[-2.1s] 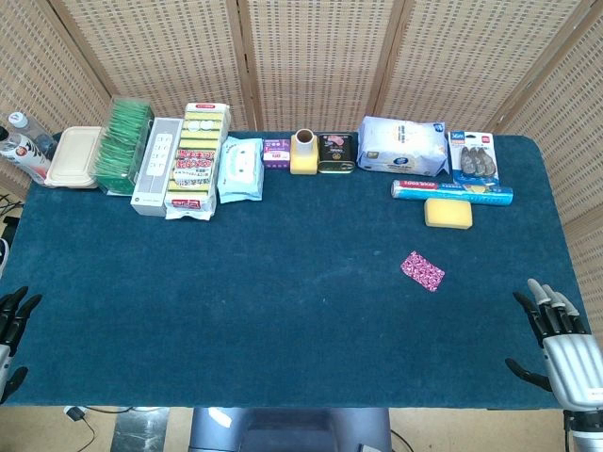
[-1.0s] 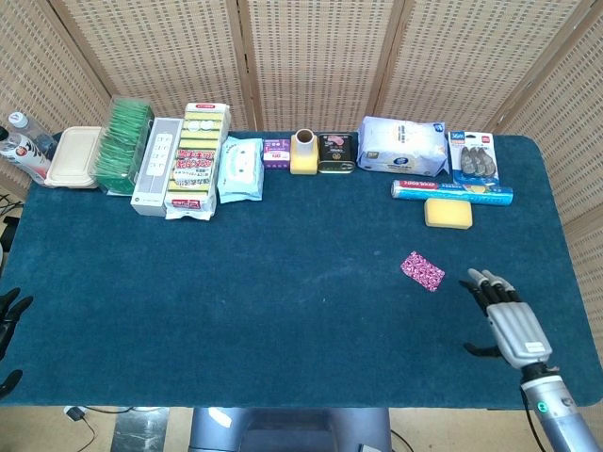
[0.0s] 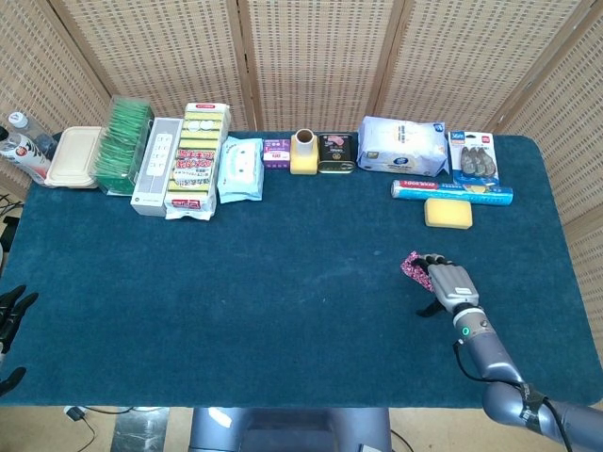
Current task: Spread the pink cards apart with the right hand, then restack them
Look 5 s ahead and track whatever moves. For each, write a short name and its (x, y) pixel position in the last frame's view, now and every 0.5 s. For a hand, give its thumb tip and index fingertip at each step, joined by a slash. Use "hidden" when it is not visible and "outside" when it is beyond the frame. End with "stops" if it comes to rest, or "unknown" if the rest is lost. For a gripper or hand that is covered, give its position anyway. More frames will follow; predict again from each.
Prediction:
pink patterned card: (422, 271) (421, 272) (410, 274) (388, 278) (363, 287) (346, 297) (341, 300) stops
pink patterned card: (422, 271) (422, 271) (420, 272) (417, 273) (415, 274) (415, 274) (415, 274) (415, 274) (415, 274) (405, 272) (386, 272)
right robot hand: (417, 313)/(412, 263) (416, 313)/(412, 267) (404, 317)/(400, 270) (385, 322)/(379, 275) (365, 333)/(355, 284) (355, 337)/(342, 285) (383, 325)/(373, 272) (410, 319)/(405, 268) (423, 322)/(420, 273) (416, 320)/(412, 273) (399, 319)/(393, 271)

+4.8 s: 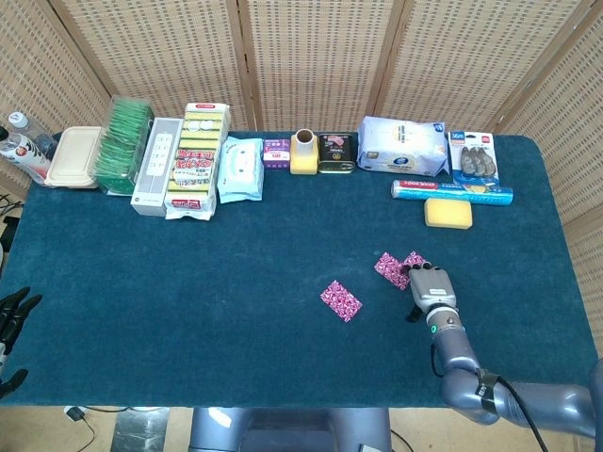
pink patterned card: (394, 271) (373, 273) stops
pink patterned card: (420, 270) (420, 270) (420, 270) (420, 270) (420, 270) (420, 270) (420, 270) (420, 270) (419, 270) (413, 270) (391, 271)
right robot hand: (407, 318)/(401, 270) (387, 321)/(382, 273) (393, 309)/(389, 258) (412, 292)/(415, 244) (425, 287)/(439, 242) (419, 287)/(434, 245) (416, 286)/(431, 247) (416, 286)/(432, 249) (415, 285)/(430, 251) (409, 284)/(425, 251) (389, 286)/(403, 252)

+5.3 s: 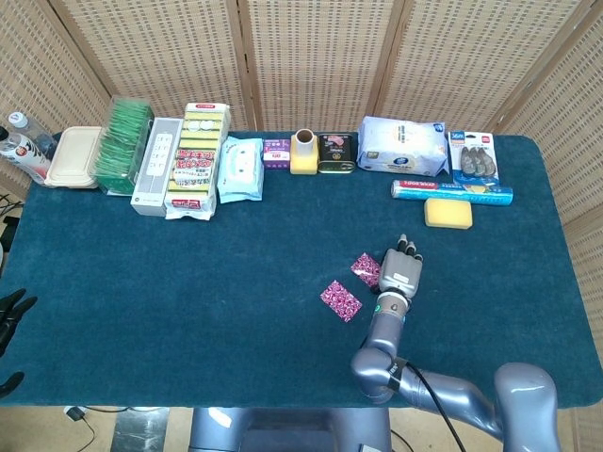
right robot hand: (371, 288)/(385, 253) (367, 287)/(382, 253) (363, 288)/(379, 254) (363, 287)/(379, 253) (363, 287)/(377, 251) (356, 293)/(368, 256) (340, 305)/(350, 267) (334, 312)/(345, 273) (335, 317)/(347, 277) stops

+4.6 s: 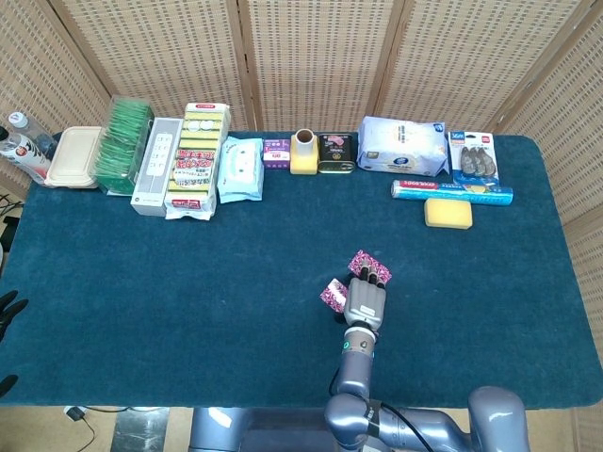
pink patterned card: (340, 299) (339, 298) (338, 296) (346, 283) (358, 271) (363, 268) stops
right robot hand: (335, 317)/(350, 278) (335, 317)/(348, 278) (333, 316)/(344, 277) (340, 303)/(352, 264) (351, 290)/(364, 252) (355, 285)/(370, 249) stops

